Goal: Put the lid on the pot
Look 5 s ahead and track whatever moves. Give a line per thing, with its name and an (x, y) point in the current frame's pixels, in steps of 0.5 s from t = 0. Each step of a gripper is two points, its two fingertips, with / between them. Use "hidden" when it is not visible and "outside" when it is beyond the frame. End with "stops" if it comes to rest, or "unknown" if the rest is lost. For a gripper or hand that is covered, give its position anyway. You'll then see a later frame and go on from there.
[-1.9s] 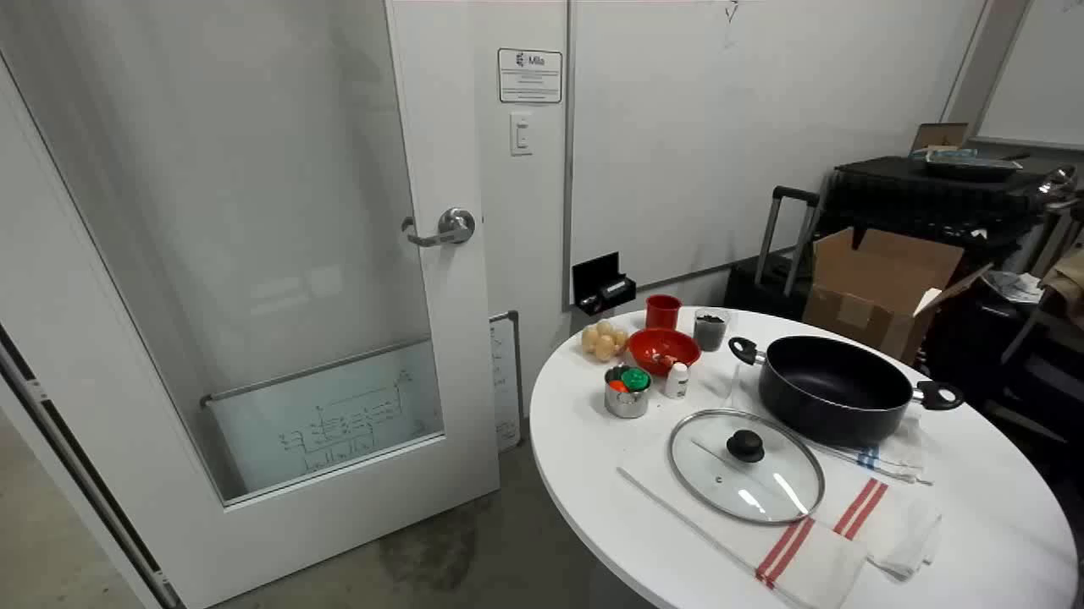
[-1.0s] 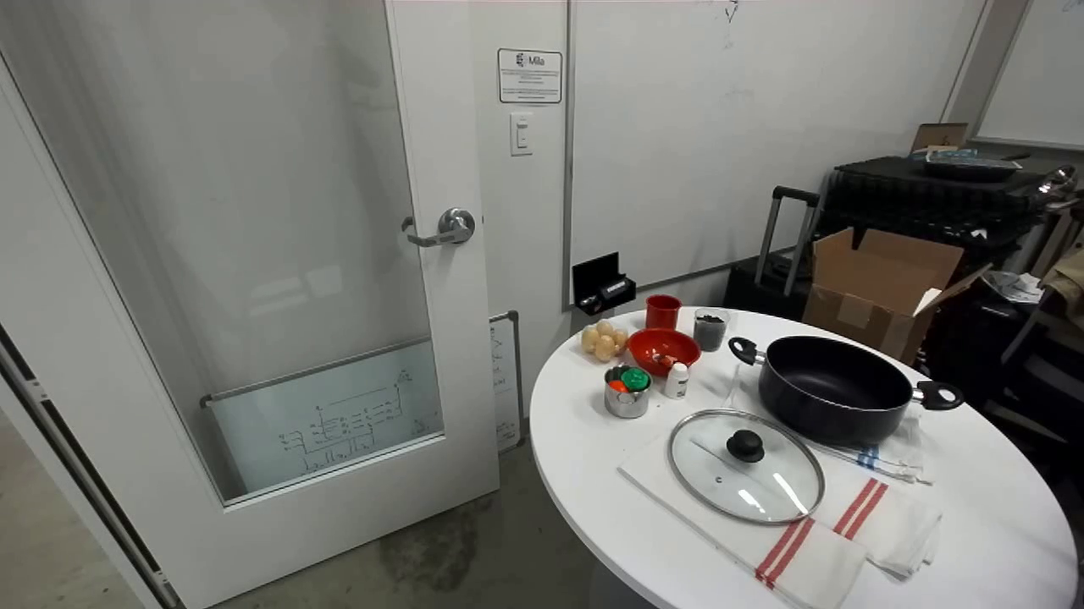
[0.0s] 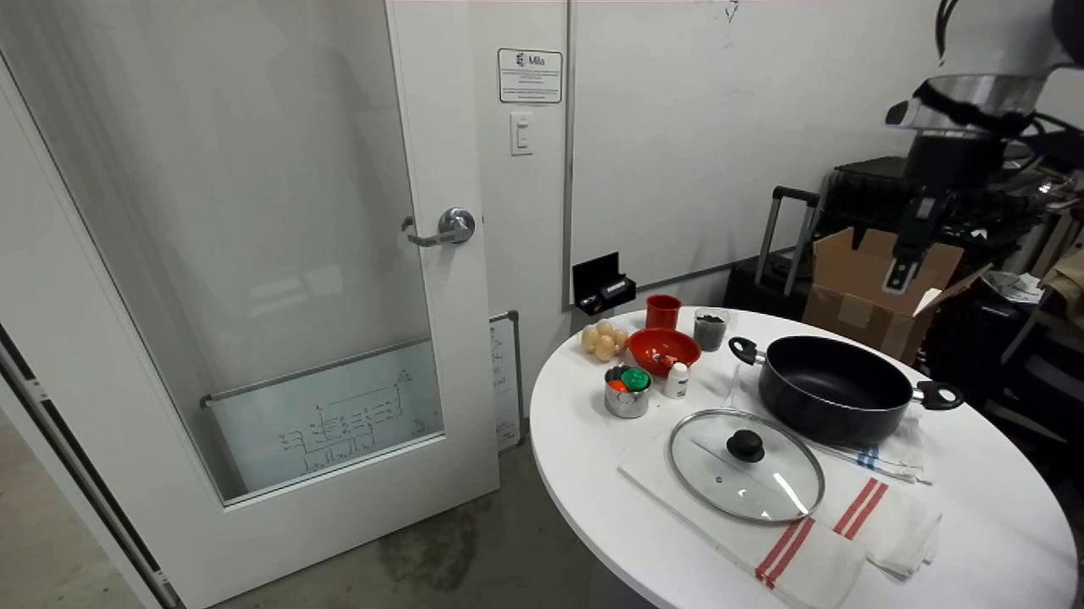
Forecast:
glass pot lid with black knob: (747, 464) (747, 464) (747, 464) (747, 464) (747, 464) (747, 464) (747, 464) (747, 464) (743, 456) (739, 426) (749, 376)
gripper: (902, 276)/(890, 291) (840, 337)/(823, 359) (802, 373)/(782, 396) (775, 405)/(755, 429) (764, 431)/(744, 458) (760, 429)/(740, 455) (759, 428)/(738, 454) (752, 438)/(740, 453) (748, 436)/(737, 450) (740, 403)/(729, 416) (751, 351)/(738, 362)

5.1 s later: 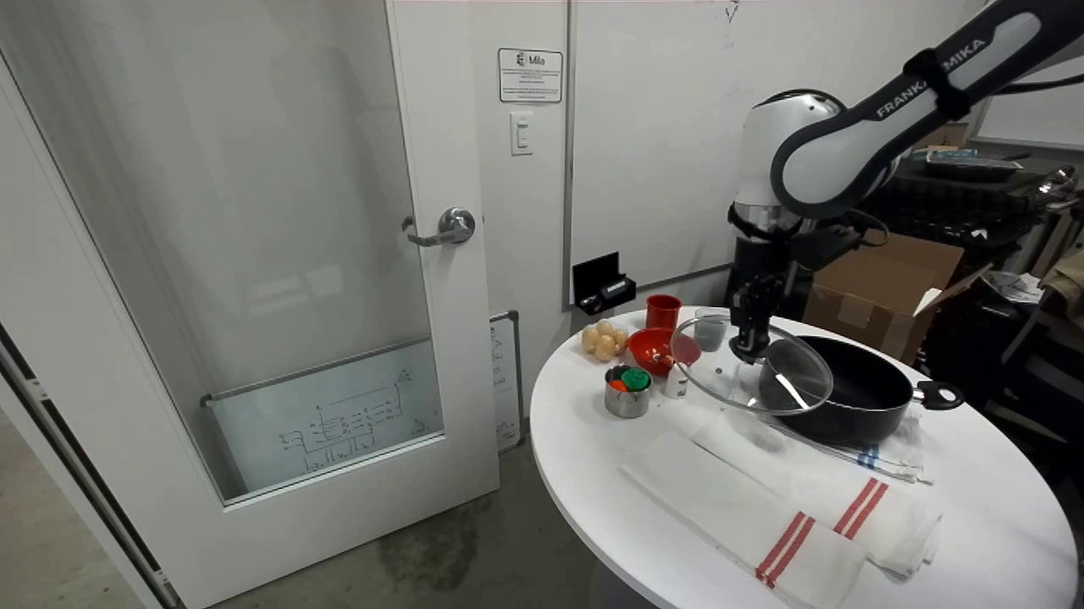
glass pot lid with black knob: (752, 362) (794, 338) (824, 334) (842, 338) (843, 352) (840, 358) stops
gripper: (759, 338)/(745, 348) (804, 314)/(787, 322) (840, 312)/(821, 318) (854, 321)/(833, 325) (855, 336)/(834, 339) (854, 343)/(832, 345) (852, 346)/(830, 348) stops

